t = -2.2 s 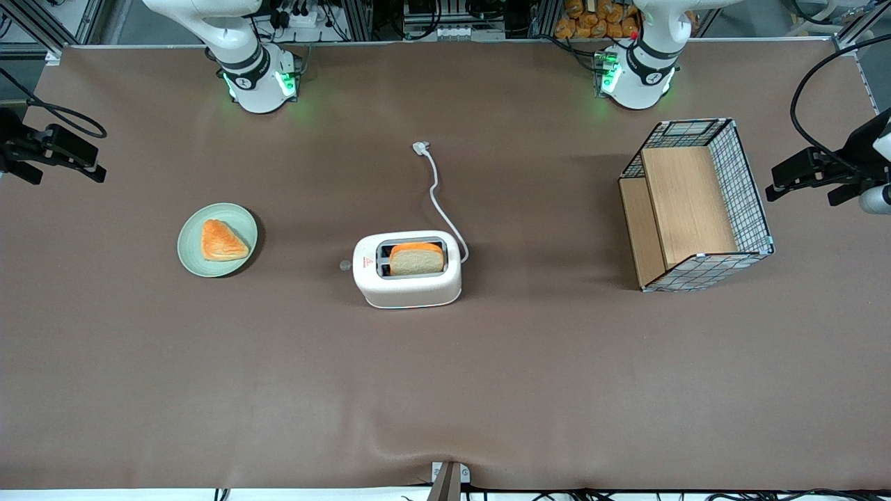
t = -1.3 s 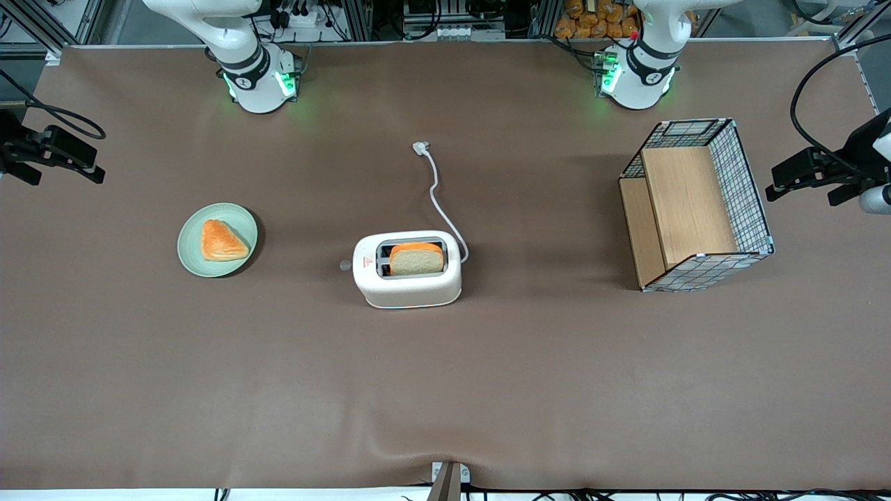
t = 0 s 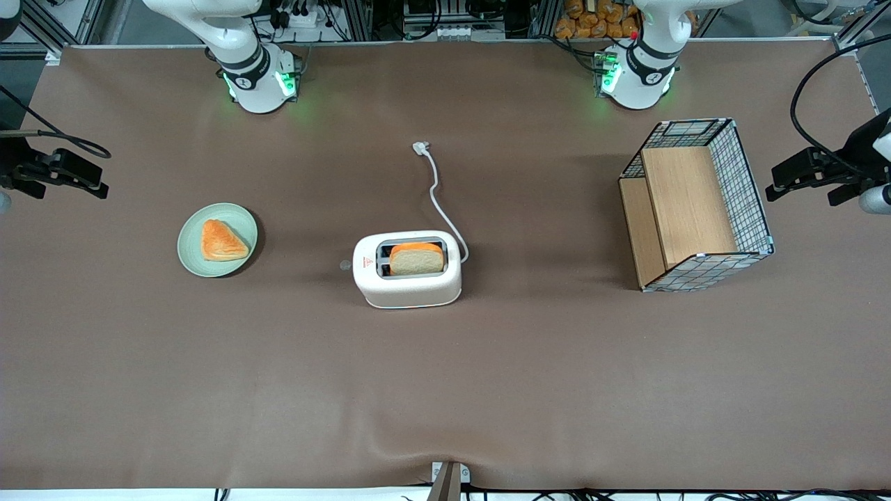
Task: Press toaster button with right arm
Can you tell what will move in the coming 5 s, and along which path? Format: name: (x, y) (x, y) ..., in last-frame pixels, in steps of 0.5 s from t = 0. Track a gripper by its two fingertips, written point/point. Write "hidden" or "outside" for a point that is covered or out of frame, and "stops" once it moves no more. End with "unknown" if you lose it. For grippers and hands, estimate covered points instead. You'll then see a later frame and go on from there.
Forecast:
gripper: (49, 194)/(106, 194) (102, 196)/(150, 196) (174, 207)/(200, 209) (264, 221)/(264, 221) (302, 241)/(303, 241) (322, 253)/(322, 253) (333, 262)/(334, 262) (341, 263)/(341, 263) (341, 265)/(341, 265) stops

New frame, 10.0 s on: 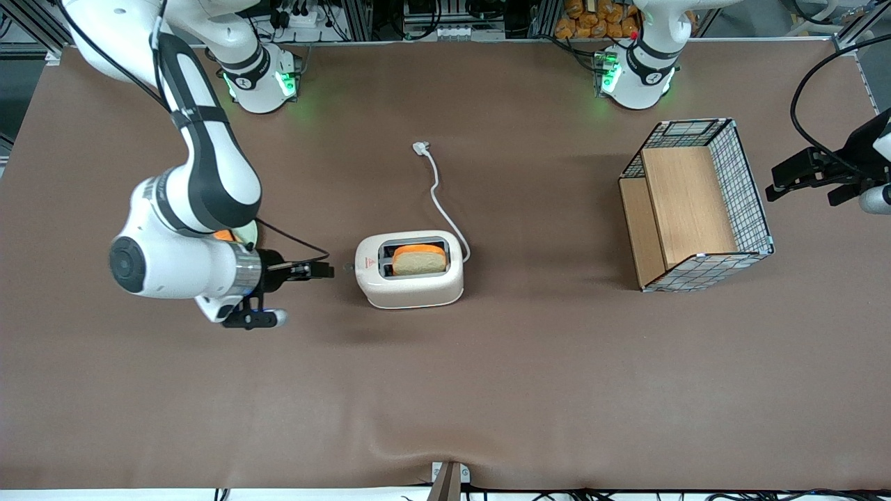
gripper: (302, 275)/(331, 273) (218, 286)/(257, 285) (123, 269)/(174, 268) (81, 199)/(136, 207) (95, 170)/(148, 179) (88, 174)/(141, 184) (88, 179)/(141, 188) (86, 180)/(140, 188) (61, 187)/(115, 195) stops

